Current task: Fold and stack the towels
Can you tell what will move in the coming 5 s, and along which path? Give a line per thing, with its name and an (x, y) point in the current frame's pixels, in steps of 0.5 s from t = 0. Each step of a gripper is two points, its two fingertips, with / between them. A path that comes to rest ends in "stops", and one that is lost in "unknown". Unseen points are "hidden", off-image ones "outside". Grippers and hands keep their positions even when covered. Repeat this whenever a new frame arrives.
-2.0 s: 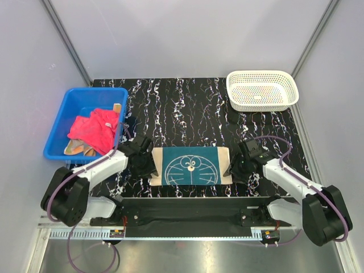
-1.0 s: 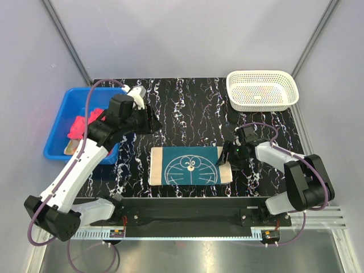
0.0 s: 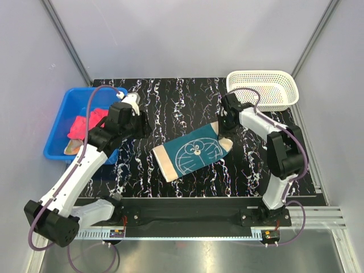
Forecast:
teal cartoon towel: (193, 151) (210, 116) (228, 93) (243, 85) (253, 84) (261, 84) (268, 86) (271, 86) stops
red towel: (96, 130) (96, 130) (96, 130) (96, 130) (96, 130) (96, 130) (96, 130) (96, 130) (96, 130) (96, 129) (101, 115)
white perforated basket: (262, 90) (262, 90) (263, 90) (270, 89) (273, 89) stops
robot's left gripper: (141, 130)/(151, 129) (140, 133)/(150, 133) (140, 133)/(150, 133) (142, 134)/(152, 135) (143, 136)/(154, 136) (144, 137)/(155, 137) (145, 137)/(156, 137) (132, 122)/(145, 120) (85, 125)/(97, 117) (94, 138)/(100, 135) (92, 105)/(92, 105)
robot's right gripper: (219, 140)/(220, 140) (230, 100)/(231, 100) (244, 83)/(245, 84) (267, 82)/(268, 83) (278, 84)/(279, 84) (286, 87)/(287, 87) (288, 85)/(298, 88) (255, 67)/(273, 69) (195, 101)/(212, 99) (196, 111)/(211, 110) (197, 111)/(213, 109)

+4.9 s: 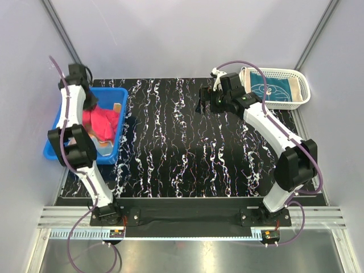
red towel: (98, 122) (140, 109) (197, 157) (199, 160) (200, 161) (200, 161) (200, 160) (200, 158) (193, 116) (197, 119) (210, 142)
robot's left gripper: (92, 110)/(92, 110) (146, 82)/(146, 82) (187, 158)/(195, 158) (173, 139)/(181, 138) (175, 148)/(182, 147) (175, 143)/(183, 143) (181, 144)/(184, 144) (183, 143)/(183, 143) (165, 91)/(165, 91) (164, 100)/(164, 100) (171, 120)/(171, 120)
robot's right gripper: (197, 111)/(213, 109) (208, 108)/(226, 108) (222, 128)/(241, 128) (207, 129)/(215, 128) (200, 125)/(205, 125) (199, 130)/(203, 131) (200, 135)/(203, 136) (204, 132)/(204, 132) (220, 84)/(220, 84) (233, 96)/(233, 96) (255, 109)/(255, 109)

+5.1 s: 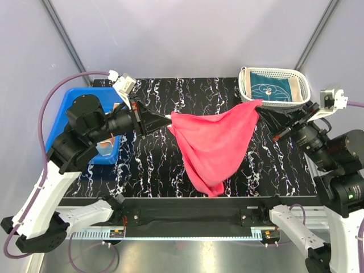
red towel: (213, 147) (209, 139) (207, 148) (206, 155) (205, 156) (205, 156) (205, 156) (205, 156) (207, 139) stops
robot's left gripper: (172, 119)/(172, 119) (170, 98)/(171, 98) (171, 126)/(172, 126) (162, 118)/(168, 117) (169, 111)/(175, 110) (173, 113)/(177, 112) (175, 116)/(179, 115) (175, 118)/(175, 118) (168, 90)/(168, 90) (171, 119)/(171, 119) (158, 107)/(158, 107)
robot's right gripper: (257, 104)/(257, 104) (239, 83)/(239, 83) (220, 112)/(220, 112) (216, 106)/(216, 106) (214, 106)/(214, 106) (213, 108)/(213, 108) (212, 107)/(212, 107) (213, 107)/(213, 107) (241, 88)/(241, 88) (258, 122)/(258, 122) (268, 112)/(268, 112)

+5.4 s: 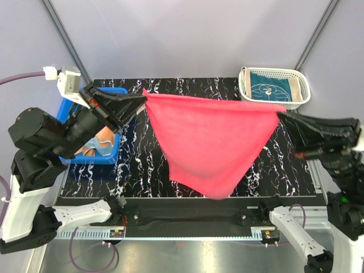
red towel: (210, 140) (191, 130) (195, 116) (197, 114) (197, 129) (206, 161) (195, 135) (193, 131) (194, 128) (194, 125) (192, 136)
robot's left gripper: (147, 94)/(147, 94) (154, 67)/(154, 67) (166, 76)/(166, 76) (163, 83)/(163, 83) (128, 104)/(128, 104) (152, 93)/(152, 93) (165, 77)/(165, 77) (165, 80)/(165, 80) (163, 75)/(163, 75) (163, 71)/(163, 71) (163, 90)/(163, 90)
robot's right gripper: (280, 106)/(280, 106) (228, 66)/(228, 66) (227, 67)/(227, 67) (229, 73)/(229, 73) (268, 114)/(268, 114) (263, 90)/(263, 90) (232, 76)/(232, 76) (225, 78)/(225, 78) (230, 74)/(230, 74) (227, 64)/(227, 64) (225, 90)/(225, 90)

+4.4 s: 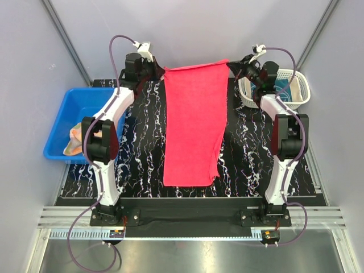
red towel: (194, 124) (193, 134) (192, 144) (192, 148) (192, 149) (192, 149) (192, 149) (192, 149) (195, 149) (198, 151) (197, 151)
robot's left gripper: (163, 71)/(163, 71) (163, 85)/(163, 85) (161, 108)/(161, 108) (161, 125)/(162, 125) (164, 132)/(170, 131) (171, 153)/(176, 154) (171, 156)/(177, 156) (172, 158)/(177, 157) (171, 158)/(177, 158) (171, 157)/(178, 157) (159, 133)/(166, 131)
robot's right gripper: (228, 63)/(228, 63) (225, 86)/(225, 86) (224, 106)/(224, 106) (223, 136)/(228, 137) (219, 163)/(226, 168) (217, 166)/(223, 172) (217, 167)/(221, 173) (220, 171)/(220, 171) (231, 173)/(231, 173) (235, 171)/(240, 175) (212, 127)/(217, 129)

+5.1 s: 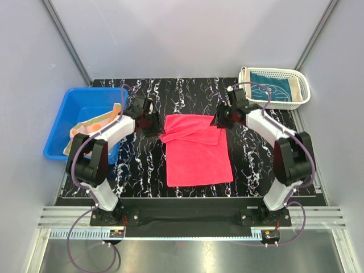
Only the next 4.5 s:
robot's left gripper: (158, 135)/(165, 133) (162, 141)/(169, 139) (161, 147)/(168, 144) (163, 145)/(169, 143) (166, 144)/(167, 143) (167, 141)/(167, 141) (172, 149)/(172, 149) (173, 168)/(173, 168) stops
robot's right gripper: (212, 125)/(217, 127) (214, 128)/(218, 129) (214, 131)/(218, 132) (214, 133)/(218, 135) (215, 134)/(217, 135) (222, 129)/(222, 129) (236, 139)/(236, 139) (234, 157)/(237, 158) (231, 163)/(237, 167) (233, 164)/(235, 166)

